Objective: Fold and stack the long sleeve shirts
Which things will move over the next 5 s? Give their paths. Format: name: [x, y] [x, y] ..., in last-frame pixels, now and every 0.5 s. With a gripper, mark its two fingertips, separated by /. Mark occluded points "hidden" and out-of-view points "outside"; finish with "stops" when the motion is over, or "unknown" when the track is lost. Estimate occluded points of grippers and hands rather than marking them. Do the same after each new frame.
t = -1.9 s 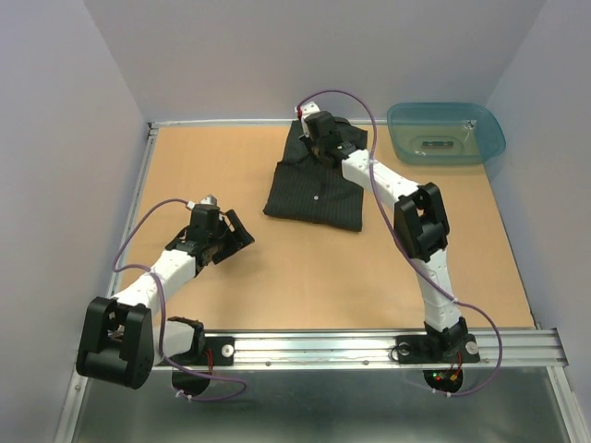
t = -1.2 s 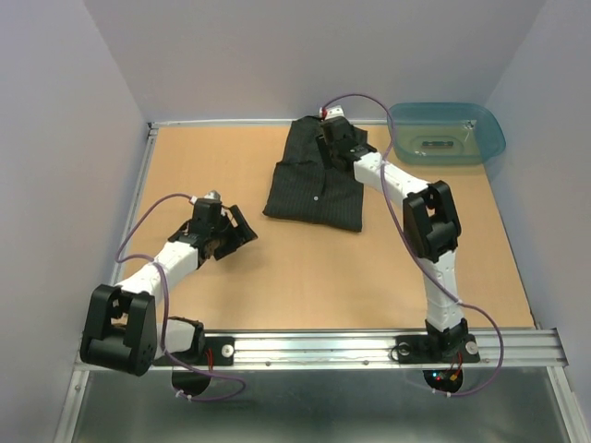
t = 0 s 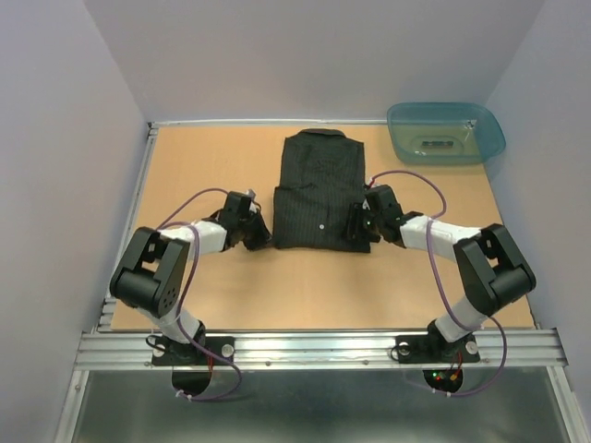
dark pinstriped shirt: [321, 193] [314, 215] [314, 215] [314, 215] [314, 215] [308, 205] [302, 197] [303, 197] [308, 197] stops
robot's left gripper: [277, 244]/[277, 244] [259, 243]/[279, 239] [251, 214]/[272, 218] [264, 216]/[281, 226] [260, 204]/[278, 214] [240, 179]/[259, 185] [245, 173]/[267, 176] [271, 226]/[286, 223] [280, 231]/[294, 227] [270, 192]/[285, 188] [280, 200]/[290, 196]
robot's right gripper: [341, 235]/[355, 237] [349, 232]/[365, 234] [299, 232]/[307, 234] [305, 256]/[312, 259] [307, 258]/[313, 262] [309, 261]/[314, 264] [310, 242]/[316, 244] [295, 222]/[299, 224] [329, 238]/[332, 241] [314, 178]/[319, 181] [299, 191]/[305, 196]

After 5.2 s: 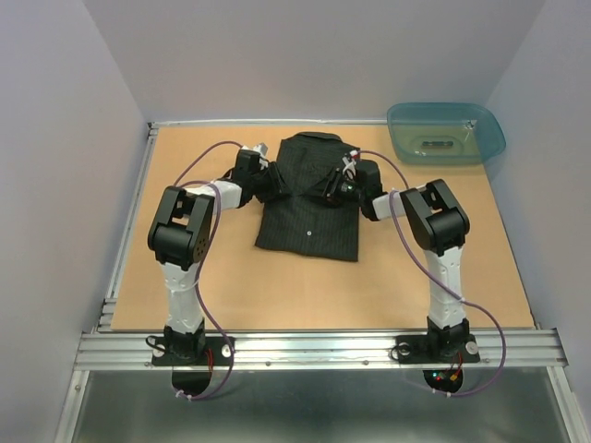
dark pinstriped shirt: [311, 197] [312, 197] [314, 197] [314, 198] [314, 198] [315, 198] [315, 198] [315, 198] [317, 197] [317, 197] [322, 212]
robot's left gripper: [280, 195]/[290, 191] [273, 188]/[290, 183] [268, 239]/[279, 233] [261, 242]/[269, 236] [256, 237]/[269, 228] [264, 238]/[274, 232] [270, 180]/[280, 174] [284, 199]/[293, 194] [271, 188]/[289, 180] [261, 238]/[278, 233] [263, 225]/[276, 221]
robot's right gripper: [306, 192]/[312, 197] [314, 171]/[319, 176] [287, 238]/[294, 241] [319, 235]/[324, 240] [325, 233]/[331, 236] [333, 248]/[338, 252] [334, 207]/[339, 209] [336, 199]/[340, 203] [343, 194]/[355, 196] [342, 247]/[357, 244] [313, 273]/[322, 268]

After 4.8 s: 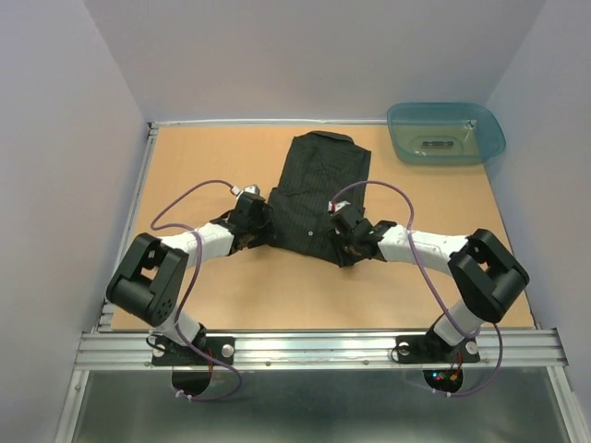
dark pinstriped shirt: [318, 197] [330, 236] [330, 237] [330, 237] [330, 237] [331, 236] [331, 236] [331, 236] [329, 238] stops
robot's left gripper: [266, 239]/[278, 235] [230, 212]/[250, 204] [220, 239]/[241, 226] [249, 270]/[267, 259] [267, 269]/[274, 265] [272, 260]/[272, 259] [273, 258]/[273, 258] [272, 259]/[273, 259] [255, 255]/[273, 242] [255, 257]/[272, 242] [256, 263]/[269, 250]
robot's right gripper: [336, 263]/[346, 259] [277, 298]/[286, 289] [274, 286]/[289, 273] [299, 238]/[321, 229] [302, 249]/[324, 240] [277, 286]/[296, 271] [273, 298]/[292, 278] [283, 283]/[290, 277] [283, 276]/[283, 276] stops

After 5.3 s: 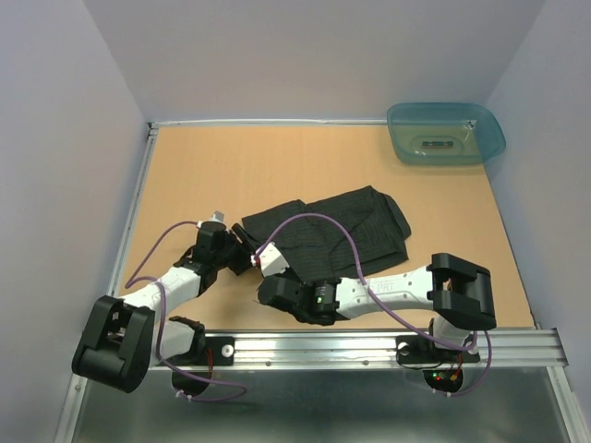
dark pinstriped shirt: [325, 241] [324, 241] [322, 242] [310, 241] [303, 242] [296, 243] [272, 253] [265, 256] [266, 257] [270, 259] [274, 259]
robot's left gripper: [256, 259]/[267, 248] [257, 253]/[271, 239] [263, 256]/[264, 255] [251, 247]/[252, 246] [244, 248]/[245, 247] [239, 243]/[240, 243] [223, 224]/[225, 223] [230, 227]/[232, 227] [235, 230]/[237, 230] [262, 237]/[264, 237] [279, 243]/[281, 243]
robot's right gripper: [278, 278]/[278, 278] [279, 280]/[279, 280] [277, 281]/[277, 281] [299, 226]/[303, 225] [301, 245]/[301, 245] [285, 249]/[285, 249] [242, 262]/[242, 262] [234, 261]/[234, 261] [278, 250]/[282, 250] [295, 255]/[298, 255] [293, 255]/[296, 255]

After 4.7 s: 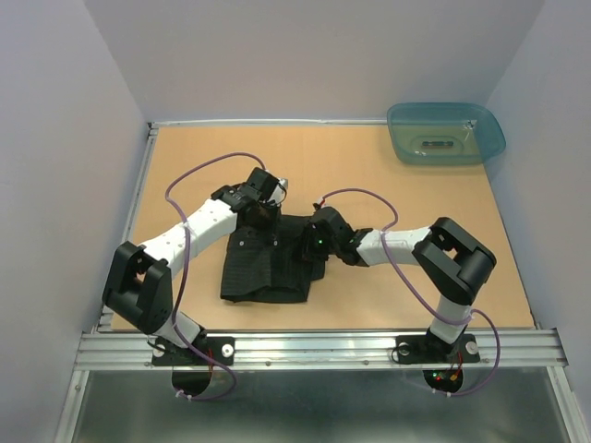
dark pinstriped shirt: [272, 259] [275, 259] [280, 260] [285, 260] [291, 259] [293, 261] [293, 261] [294, 259] [296, 257] stops
robot's left gripper: [271, 241]/[273, 241] [281, 244]/[283, 244] [291, 248]/[292, 248] [294, 246]/[296, 246] [298, 241]/[299, 241] [302, 247]/[303, 248] [305, 251]/[306, 251] [310, 251]/[314, 252] [303, 229]/[326, 232] [255, 213]/[275, 210] [258, 229]/[275, 228]
robot's right gripper: [293, 255]/[296, 256] [294, 255]/[298, 256] [296, 256]/[299, 256] [300, 251]/[314, 253] [319, 242]/[323, 243] [322, 233]/[324, 234] [315, 233]/[317, 234] [313, 233]/[315, 233] [323, 218]/[329, 219] [315, 193]/[325, 194] [299, 211]/[306, 214]

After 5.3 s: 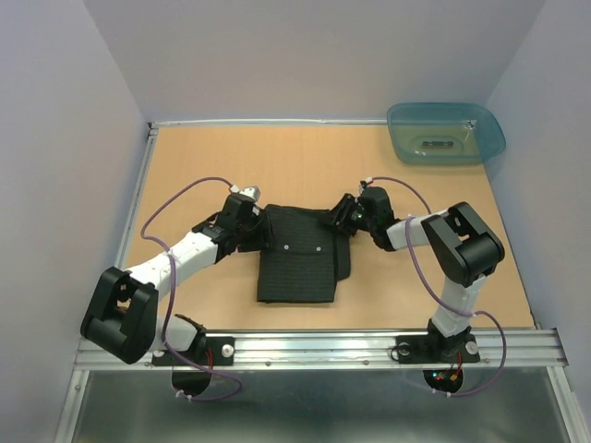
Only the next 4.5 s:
dark pinstriped shirt: [300, 254] [300, 254] [300, 255] [300, 255] [301, 250] [304, 233] [308, 226] stops
robot's left gripper: [261, 245]/[276, 243] [270, 210]/[283, 208] [274, 220]/[282, 218] [272, 209]/[287, 205] [275, 271]/[284, 267] [282, 239]/[290, 235] [285, 257]/[293, 254] [279, 264]/[284, 261] [287, 202]/[297, 197] [276, 202]/[283, 196]
robot's right gripper: [319, 220]/[325, 225] [308, 186]/[314, 190] [314, 206]/[320, 210] [322, 192]/[328, 196] [311, 246]/[316, 249] [321, 213]/[326, 216] [308, 238]/[313, 240] [328, 244]/[332, 247] [318, 204]/[322, 206] [317, 209]/[322, 211]

